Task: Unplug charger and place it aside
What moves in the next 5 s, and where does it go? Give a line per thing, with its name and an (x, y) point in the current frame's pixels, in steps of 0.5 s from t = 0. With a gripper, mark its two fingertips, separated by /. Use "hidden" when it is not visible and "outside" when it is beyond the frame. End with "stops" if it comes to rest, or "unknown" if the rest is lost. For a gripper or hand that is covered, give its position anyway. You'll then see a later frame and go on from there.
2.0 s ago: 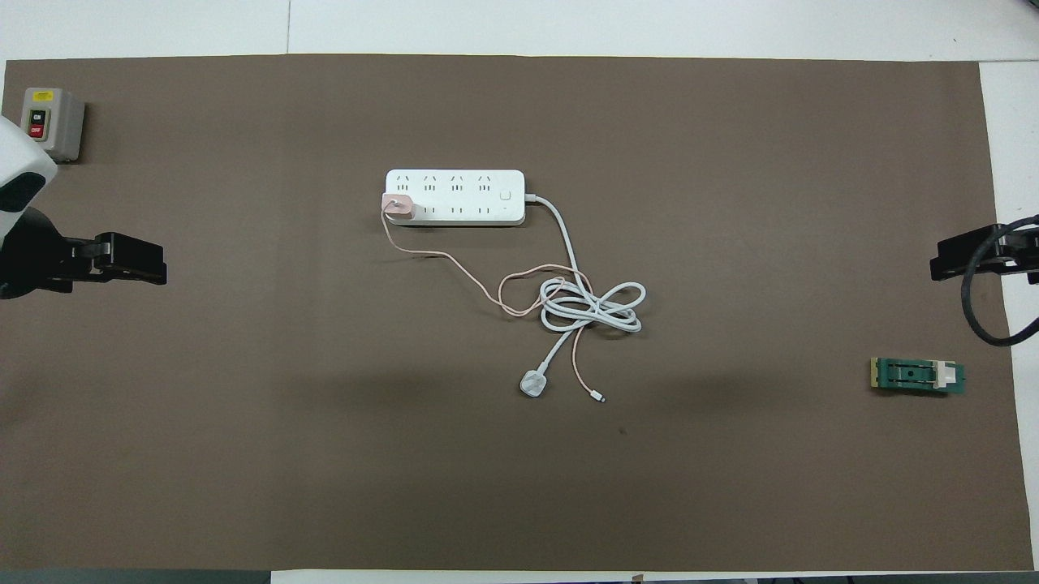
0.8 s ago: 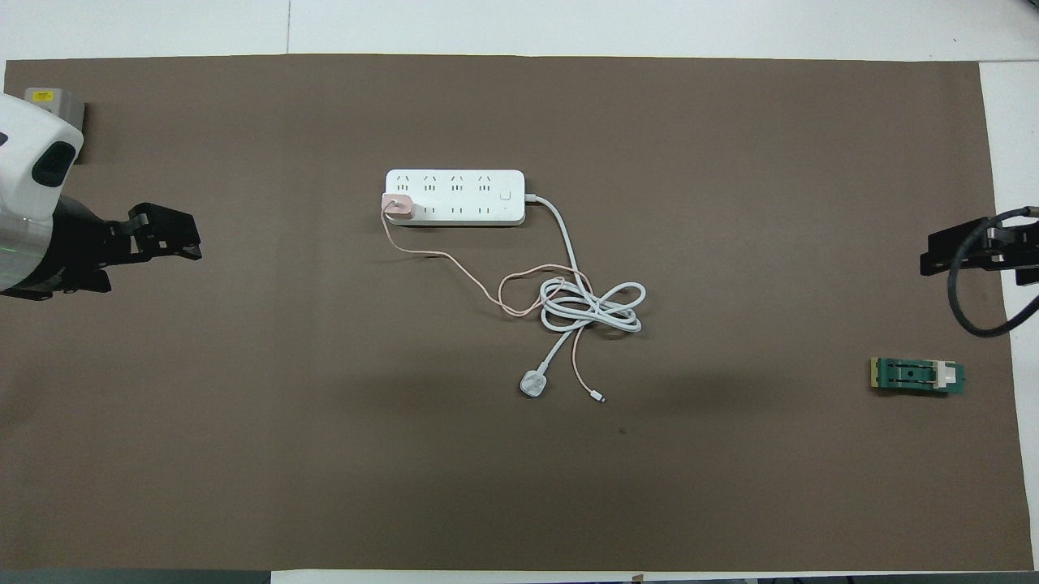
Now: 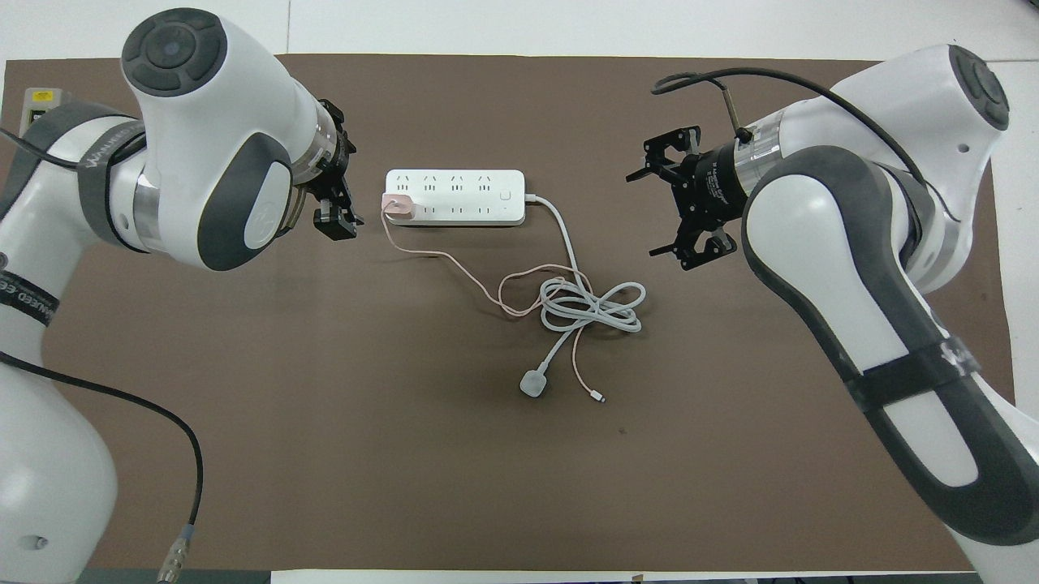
robot's left gripper: (358, 155)/(365, 219) (394, 159)/(400, 217) (398, 167)/(404, 224) (403, 179)/(407, 236) (399, 180)/(403, 236) (395, 182)/(398, 230) (398, 192)/(399, 221) stops
robot's right gripper: (632, 241)/(616, 173) (539, 233)/(535, 173) (501, 223)/(502, 169) (484, 228)/(484, 174) (480, 229)/(479, 176) (485, 226)/(484, 172) stops

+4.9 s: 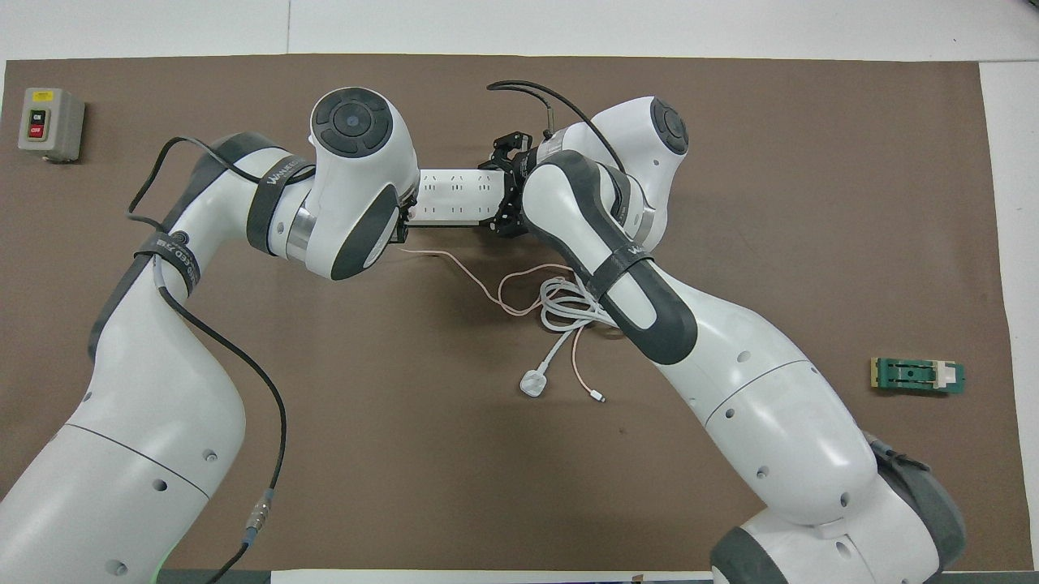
pink charger with cable: hidden hidden hidden (393, 204) (393, 204) (331, 199) (254, 224) (205, 243) hidden (117, 307) (124, 298)
robot's left gripper: (399, 196)/(400, 215) (399, 196)/(399, 215) (399, 196)/(399, 215) (390, 188)/(390, 208) (390, 191)/(382, 210) (339, 189)/(322, 202) (276, 219)/(255, 222) (227, 254)/(207, 253) (202, 286)/(162, 287) (184, 287)/(126, 288) (186, 268)/(125, 274)
robot's right gripper: (484, 220)/(482, 171) (484, 220)/(482, 171) (484, 220)/(482, 171) (484, 220)/(482, 171) (483, 220)/(482, 171) (483, 220)/(482, 171) (483, 220)/(482, 171) (484, 220)/(483, 167) (484, 220)/(484, 167) (500, 216)/(499, 162) (582, 170)/(585, 111)

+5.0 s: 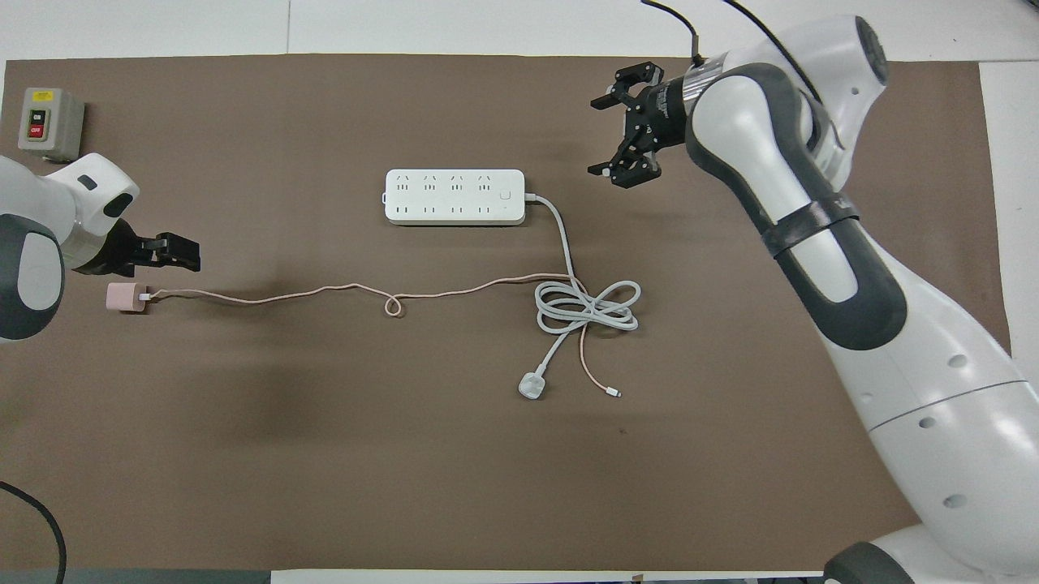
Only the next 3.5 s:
robot's left gripper: (189, 265)/(128, 271) (214, 233)/(145, 243) (194, 242)/(111, 257) (183, 276)/(98, 292) (155, 271)/(65, 290) (169, 266)/(79, 283) (162, 265)/(72, 283) (177, 264)/(90, 281)
robot's right gripper: (592, 168)/(595, 108) (695, 152)/(695, 81) (809, 192)/(771, 124) (923, 199)/(848, 166) (1037, 224)/(943, 223) outside/(956, 270) outside/(960, 284) outside/(953, 284)

